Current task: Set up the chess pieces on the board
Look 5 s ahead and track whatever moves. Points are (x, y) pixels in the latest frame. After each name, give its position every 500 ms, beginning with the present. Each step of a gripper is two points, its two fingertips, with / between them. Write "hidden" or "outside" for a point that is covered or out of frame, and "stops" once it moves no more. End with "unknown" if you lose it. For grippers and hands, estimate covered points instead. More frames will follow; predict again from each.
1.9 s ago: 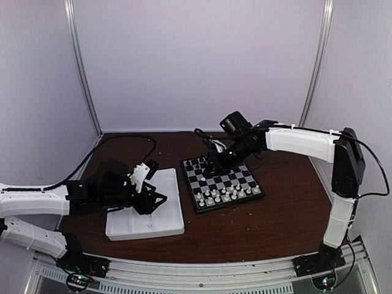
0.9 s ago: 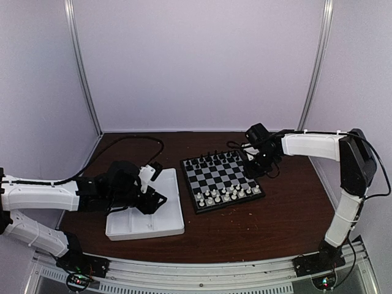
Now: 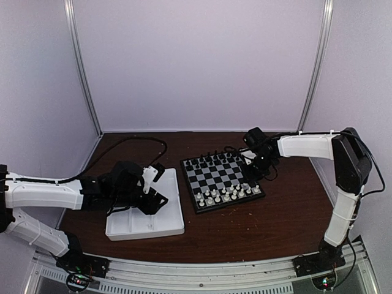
robot's left gripper: (156, 193)/(167, 200) (156, 193)/(167, 201) (156, 194)/(167, 201) (155, 194)/(167, 202) (155, 194)/(166, 202) (155, 195)/(166, 202) (155, 195)/(166, 203) (148, 195)/(155, 198) (142, 216)/(147, 219) (144, 226)/(149, 229) (149, 225)/(151, 226)
robot's right gripper: (245, 181)/(246, 181) (244, 183)/(247, 182) (243, 181)/(248, 180) (243, 182)/(247, 181) (244, 182)/(246, 181) (245, 183)/(247, 182) (243, 183)/(249, 181) (244, 162)/(251, 160) stops

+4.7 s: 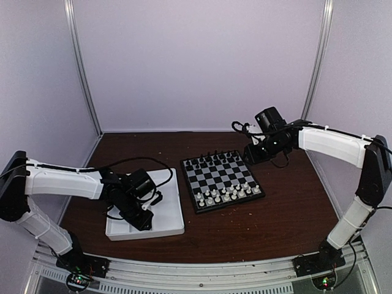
white chess pawn: (150, 227) (138, 227) (126, 227) (125, 229) (124, 229) hidden (127, 226) (125, 210) (151, 204) (163, 201) (168, 205)
robot's left gripper: (146, 226)/(150, 228) (149, 224)/(150, 224) (148, 208)/(148, 208) (135, 207)/(137, 208) (116, 228)/(120, 229) (121, 231)/(129, 231) (123, 227)/(125, 227) (125, 206)/(126, 206) (155, 201)/(156, 201) (164, 199)/(166, 199) (153, 200)/(162, 200)
robot's right gripper: (243, 160)/(251, 158) (243, 161)/(250, 159) (243, 161)/(250, 159) (242, 163)/(249, 161) (241, 162)/(248, 160) (241, 162)/(248, 160) (241, 162)/(248, 160) (240, 162)/(248, 160) (235, 162)/(243, 160) (203, 176)/(210, 171) (182, 193)/(189, 189)

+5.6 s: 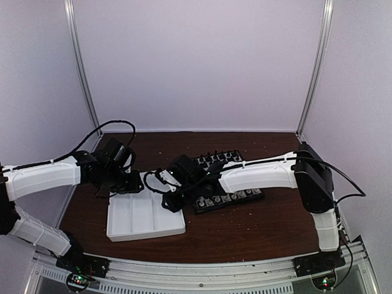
robot's left gripper: (137, 188)/(143, 187) (132, 188)/(139, 187) (129, 189)/(136, 189) (125, 190)/(132, 190) (126, 191)/(133, 191) (133, 196)/(139, 195) (136, 197)/(142, 195) (142, 194)/(148, 193) (138, 193)/(146, 191) (150, 198)/(156, 190) (159, 191)/(161, 177)
robot's right gripper: (164, 205)/(170, 201) (165, 207)/(172, 203) (165, 206)/(171, 203) (167, 208)/(170, 207) (169, 214)/(171, 211) (171, 204)/(173, 202) (200, 180)/(202, 178) (205, 177)/(208, 175) (169, 200)/(172, 198) (162, 199)/(164, 196) (157, 191)/(159, 189)

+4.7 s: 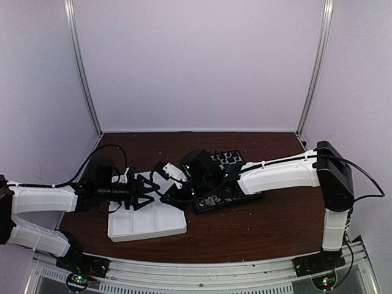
robot's left gripper: (154, 198)/(159, 187) (161, 192)/(162, 177) (163, 185)/(161, 171) (163, 181)/(161, 173) (162, 182)/(160, 174) (152, 183)/(154, 176) (141, 180)/(146, 180) (157, 179)/(162, 181) (162, 180)/(167, 181) (161, 184)/(165, 185) (162, 186)/(165, 187)
robot's right gripper: (162, 200)/(164, 197) (156, 186)/(158, 184) (155, 178)/(157, 176) (154, 179)/(157, 177) (156, 181)/(160, 178) (170, 190)/(175, 187) (179, 177)/(184, 174) (193, 166)/(198, 164) (200, 168)/(205, 166) (203, 168)/(208, 166) (205, 170)/(210, 168)

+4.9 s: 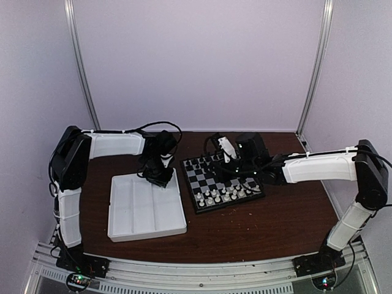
white chess pawn: (164, 188) (165, 183) (182, 177) (191, 179) (195, 184) (196, 186) (196, 186) (196, 186) hidden hidden hidden
robot's left gripper: (162, 186)/(165, 187) (163, 184)/(164, 184) (183, 174)/(184, 174) (192, 180)/(193, 180) (197, 181)/(199, 182) (197, 184)/(200, 186) (193, 178)/(199, 180) (160, 167)/(167, 168) (134, 161)/(141, 161) (127, 159)/(134, 159) (127, 159)/(134, 159)
robot's right gripper: (205, 170)/(210, 167) (206, 170)/(211, 168) (220, 158)/(225, 156) (229, 159)/(235, 157) (229, 161)/(235, 159) (226, 166)/(232, 163) (220, 168)/(226, 166) (197, 178)/(202, 175) (193, 188)/(197, 185) stops

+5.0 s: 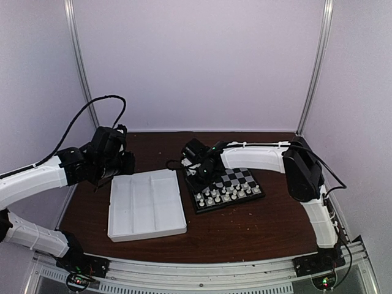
robot's right gripper: (194, 189)/(200, 185) (194, 186)/(199, 183) (195, 184)/(197, 183) (203, 174)/(205, 173) (234, 165)/(236, 165) (251, 171)/(252, 170) (252, 181)/(253, 180) stops

